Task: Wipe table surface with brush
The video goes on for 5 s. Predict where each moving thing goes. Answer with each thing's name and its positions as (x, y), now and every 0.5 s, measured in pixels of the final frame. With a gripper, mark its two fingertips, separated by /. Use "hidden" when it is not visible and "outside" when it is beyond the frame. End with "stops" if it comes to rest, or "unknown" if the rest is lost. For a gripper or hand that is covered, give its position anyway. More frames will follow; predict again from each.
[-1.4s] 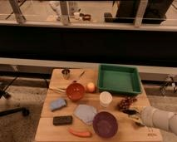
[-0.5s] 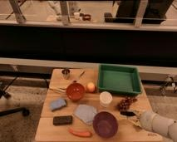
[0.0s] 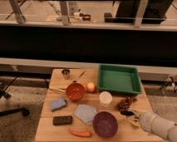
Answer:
black-handled brush: (132, 118) (130, 116) (129, 114) (128, 112) (127, 110) (128, 108) (131, 109) (134, 111) (135, 112) (135, 112) (136, 111)
robot's right gripper: (130, 112)/(130, 110) (129, 111)/(129, 109) (127, 109)/(128, 107) (126, 108)/(127, 107) (125, 109)/(126, 107) (126, 109)/(126, 108) (128, 110)/(129, 109) (133, 113)/(133, 111) (134, 115)/(134, 113) (131, 114)/(132, 113) (131, 114)/(131, 113)

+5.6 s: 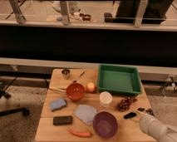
black-handled brush: (139, 114) (140, 115) (140, 116) (139, 115) (138, 114) (137, 114) (136, 119) (136, 120) (135, 122) (134, 122) (132, 122)
robot's right gripper: (133, 113)/(134, 112) (136, 113)/(137, 112) (138, 113)/(138, 112) (137, 114)/(137, 112) (134, 114)/(135, 113) (132, 114)/(132, 112) (132, 114)/(133, 113) (135, 115)/(136, 113) (135, 115)/(136, 113) (134, 115)/(134, 114) (131, 116)/(132, 114)

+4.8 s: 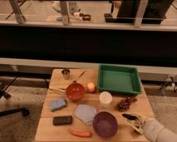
black-handled brush: (133, 123) (131, 120) (129, 117) (129, 116) (129, 115) (129, 114) (130, 114) (128, 113) stops
robot's right gripper: (132, 116)/(133, 114) (130, 115)/(131, 114) (128, 114)/(129, 113) (127, 114)/(128, 113) (126, 114)/(126, 113) (125, 114)/(125, 112) (124, 112)/(124, 111) (125, 111)/(126, 110) (125, 111)/(125, 110) (122, 113)/(122, 112) (120, 113)/(121, 112)

